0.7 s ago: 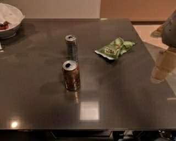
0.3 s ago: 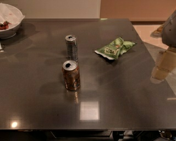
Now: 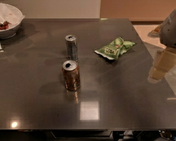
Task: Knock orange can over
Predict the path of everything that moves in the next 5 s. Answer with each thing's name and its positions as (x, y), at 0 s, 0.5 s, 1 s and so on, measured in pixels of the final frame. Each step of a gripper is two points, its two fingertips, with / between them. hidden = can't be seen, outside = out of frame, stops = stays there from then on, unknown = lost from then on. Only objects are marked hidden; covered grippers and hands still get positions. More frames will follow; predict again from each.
orange soda can: (71, 75) (71, 75) (71, 75) (71, 75) (71, 75) (71, 75) (71, 75) (71, 75) (72, 75) (74, 74) (81, 73)
robot gripper: (152, 81)/(149, 34) (138, 84)/(134, 41) (120, 86)/(118, 45) (100, 87)/(100, 47) (86, 87)/(88, 48) (76, 87)/(80, 50) (72, 88)/(76, 52) (67, 89)/(72, 55) (66, 83)/(70, 60) (67, 78)/(70, 62) (74, 78)/(76, 62)

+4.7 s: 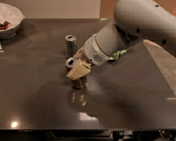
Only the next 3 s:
orange soda can: (76, 73) (84, 74) (91, 74) (97, 76) (98, 80) (99, 82) (100, 82)
robot gripper: (69, 77)/(72, 61) (77, 79)/(79, 63) (85, 81)/(85, 64) (91, 84)/(90, 67) (93, 89)/(92, 72) (93, 91)/(93, 74) (93, 93)/(93, 77)

